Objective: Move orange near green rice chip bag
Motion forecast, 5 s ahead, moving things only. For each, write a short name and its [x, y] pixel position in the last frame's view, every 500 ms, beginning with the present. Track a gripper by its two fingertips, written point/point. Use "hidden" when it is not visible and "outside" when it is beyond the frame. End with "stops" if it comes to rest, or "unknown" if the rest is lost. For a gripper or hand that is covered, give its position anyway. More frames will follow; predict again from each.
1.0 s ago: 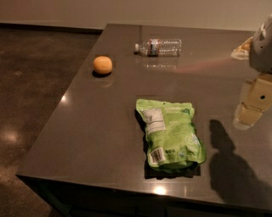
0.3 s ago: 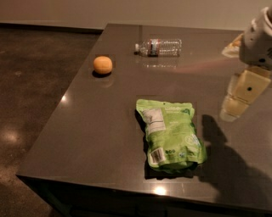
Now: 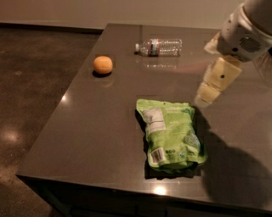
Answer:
orange: [103, 65] [103, 65] [103, 65] [103, 65] [103, 65] [103, 65] [104, 64] [106, 63] [111, 58] [129, 58] [145, 67]
robot gripper: [200, 105]/[206, 49] [159, 92]/[176, 46] [130, 83]/[153, 45] [110, 77]/[134, 45] [98, 75]/[123, 47] [93, 74]/[115, 50] [96, 72]/[112, 55] [100, 70]/[112, 57] [106, 66]/[116, 53] [125, 65]/[133, 52] [141, 75]/[149, 61]

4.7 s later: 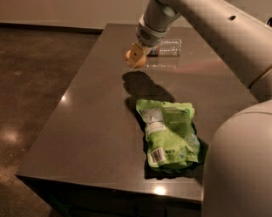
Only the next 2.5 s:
orange: [136, 59] [150, 71] [157, 84] [160, 94] [162, 95] [164, 95]
green rice chip bag: [170, 135] [170, 135] [171, 136] [172, 139] stops
robot gripper: [131, 66]/[140, 53] [145, 79]/[153, 65] [153, 92]/[160, 77] [157, 103]/[164, 87] [158, 105]/[165, 88] [154, 108]/[169, 77]

